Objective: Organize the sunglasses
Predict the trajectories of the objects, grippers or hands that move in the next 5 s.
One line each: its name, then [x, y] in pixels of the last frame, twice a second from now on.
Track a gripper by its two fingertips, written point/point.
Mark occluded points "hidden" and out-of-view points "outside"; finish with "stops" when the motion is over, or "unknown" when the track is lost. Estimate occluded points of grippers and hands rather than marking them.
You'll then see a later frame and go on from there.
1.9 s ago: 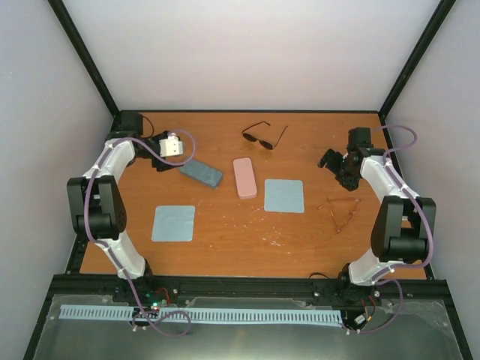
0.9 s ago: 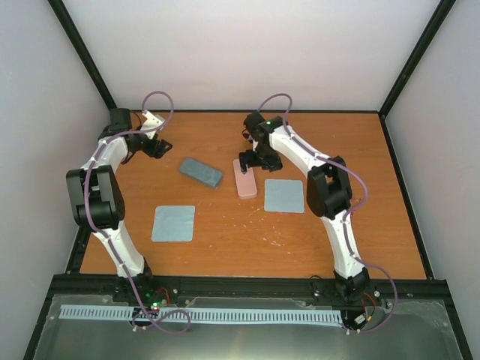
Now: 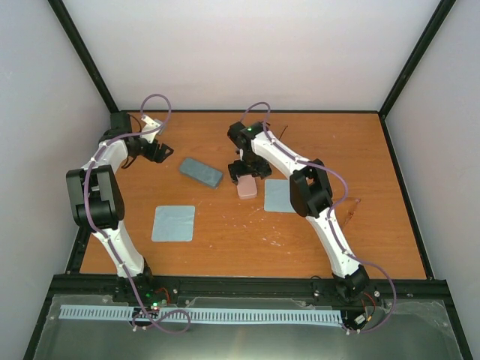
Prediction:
pink glasses case: [245, 178] [246, 178] [249, 168] [241, 159] [231, 150] [236, 150] [255, 168] [256, 180] [253, 180] stops
robot's left gripper: [157, 143]/[172, 151] [159, 145]/[173, 153] [165, 139]/[179, 147] [202, 140]/[211, 151] [215, 142]/[218, 151] [217, 140]/[217, 146] [195, 138]/[210, 151] [187, 144]/[204, 158] [186, 143]/[203, 157] [185, 144]/[203, 158] [197, 148]/[212, 164]
robot's right gripper: [236, 184]/[260, 179] [237, 189]/[255, 184] [239, 185]/[256, 181] [234, 166]/[246, 168] [225, 159]/[235, 162] [221, 152]/[231, 155] [249, 178]/[265, 185] [242, 185]/[262, 192] [244, 185]/[267, 193] [262, 189]/[262, 190] [260, 193]/[260, 193]

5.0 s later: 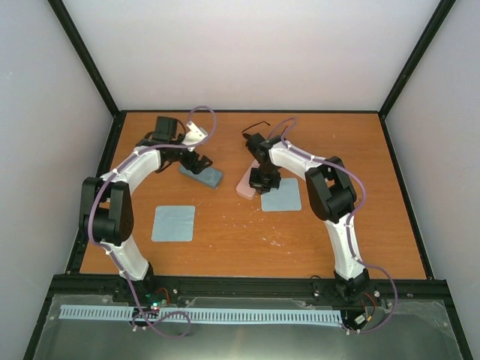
pink glasses case: [252, 179] [249, 176] [251, 175] [251, 175] [251, 175] [253, 176] [261, 150] [265, 135] [265, 138] [265, 142] [266, 145]
robot's left gripper: [196, 147]/[212, 163] [219, 160]/[232, 178] [232, 163]/[243, 183] [236, 164]/[246, 184] [235, 171]/[245, 190] [237, 177]/[244, 190] [249, 157]/[256, 169] [257, 149]/[255, 152] [261, 154]/[257, 156] [264, 154]/[258, 157] [262, 145]/[262, 154]
robot's right gripper: [260, 193]/[260, 193] [247, 186]/[257, 188] [290, 175]/[303, 180] [289, 184]/[302, 190] [289, 185]/[301, 191] [287, 183]/[303, 190] [279, 163]/[295, 169] [277, 146]/[282, 146] [275, 134]/[280, 133] [272, 133]/[276, 133] [270, 139]/[274, 139]

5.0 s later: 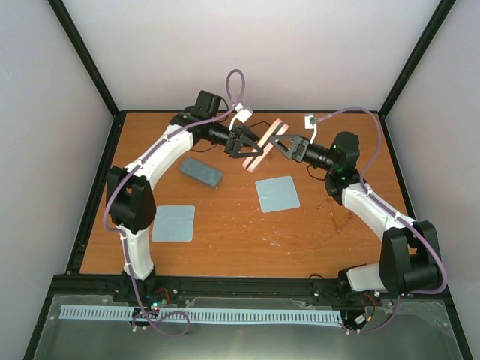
pink glasses case: [265, 145] [266, 146] [266, 148] [266, 149] [266, 149] [256, 157] [244, 166] [234, 180] [229, 193] [226, 185] [224, 175]
robot's left gripper: [263, 145]/[263, 154] [253, 145]/[255, 152] [249, 147]/[253, 155] [249, 155]/[251, 160] [251, 157]/[252, 159] [252, 156]/[252, 156] [229, 155]/[230, 156] [217, 181]/[218, 183] [212, 181]/[212, 183] [210, 170]/[210, 172] [207, 165]/[207, 167]
robot's right gripper: [270, 138]/[274, 138] [273, 146]/[279, 147] [272, 150]/[278, 150] [273, 146]/[279, 147] [273, 146]/[279, 147] [272, 145]/[281, 147] [288, 169]/[302, 173] [291, 180]/[294, 182] [290, 179]/[294, 180] [289, 179]/[294, 181] [274, 179]/[279, 180]

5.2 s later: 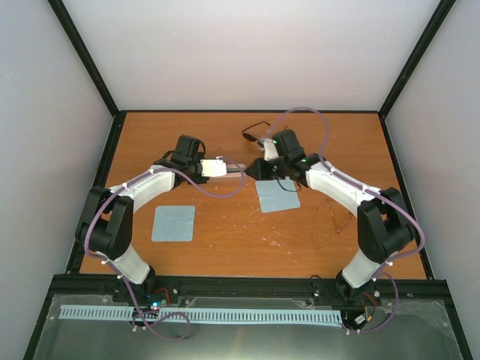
pink glasses case: [223, 172] [225, 174] [226, 172] [226, 171] [226, 173] [226, 176] [225, 181] [223, 186] stops
robot's left gripper: [208, 166]/[209, 168] [209, 171]/[209, 173] [209, 170]/[209, 171] [210, 166]/[211, 168] [210, 169]/[210, 171] [210, 168]/[210, 169] [211, 166]/[211, 168] [213, 156]/[217, 172] [211, 141]/[221, 167] [213, 124]/[229, 148] [252, 143]/[262, 164]
robot's right gripper: [249, 172]/[252, 172] [229, 170]/[229, 170] [227, 185]/[227, 185] [226, 180]/[226, 180] [229, 170]/[229, 170] [230, 180]/[230, 180] [231, 187]/[231, 187] [234, 198]/[234, 198] [232, 195]/[237, 194] [262, 168]/[273, 168] [292, 179]/[303, 179]

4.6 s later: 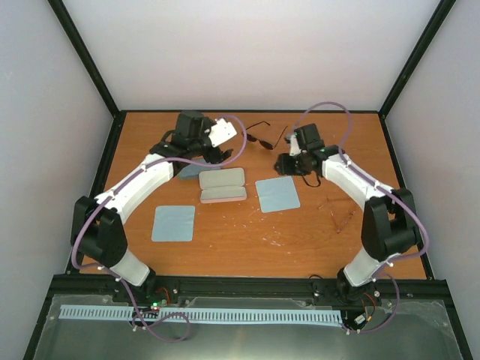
robot's left gripper: [218, 127]/[233, 150] [252, 143]/[263, 164] [252, 143]/[263, 164] [251, 143]/[262, 164] [257, 151]/[266, 170] [265, 160]/[271, 173] [262, 163]/[268, 177] [263, 165]/[268, 178] [266, 174]/[266, 174] [263, 178]/[263, 178] [263, 173]/[265, 177]
robot's right gripper: [274, 168]/[286, 168] [291, 177]/[302, 177] [287, 177]/[297, 176] [287, 179]/[287, 179] [294, 178]/[294, 178] stops

